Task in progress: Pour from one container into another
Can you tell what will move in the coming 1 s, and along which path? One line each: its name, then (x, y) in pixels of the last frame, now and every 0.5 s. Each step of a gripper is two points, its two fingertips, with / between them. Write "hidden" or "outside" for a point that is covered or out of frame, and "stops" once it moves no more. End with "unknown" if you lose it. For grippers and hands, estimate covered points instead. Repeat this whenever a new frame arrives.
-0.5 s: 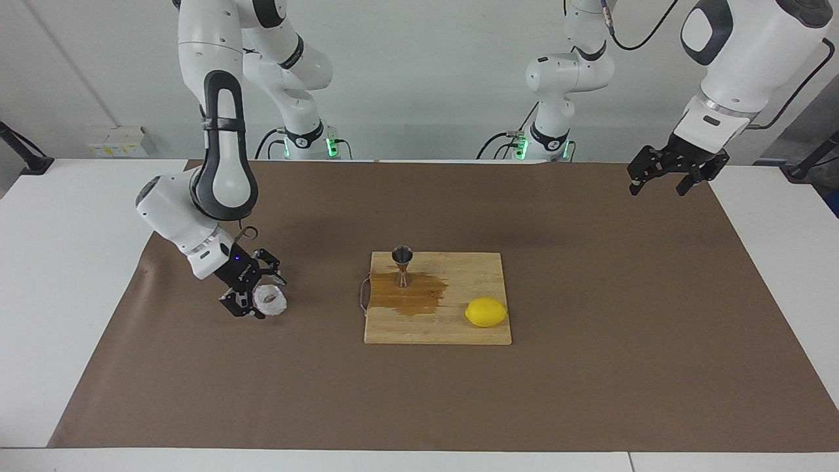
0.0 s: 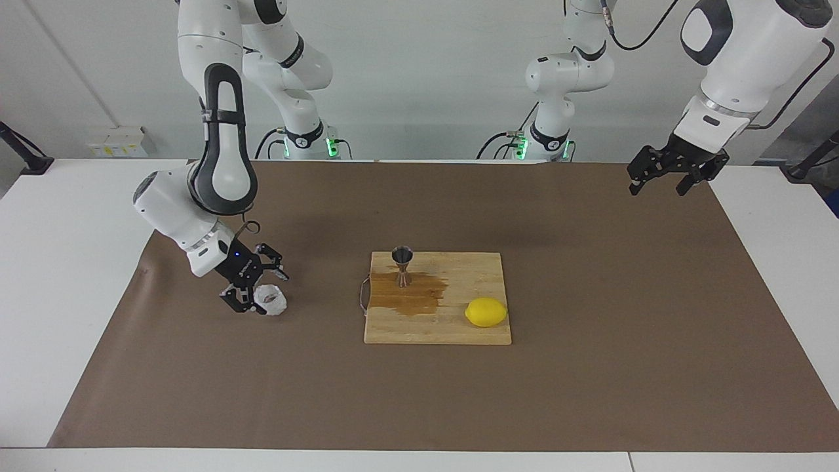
robot's right gripper: (255, 282)/(283, 254) (245, 263)/(280, 249) (230, 236)/(271, 235)

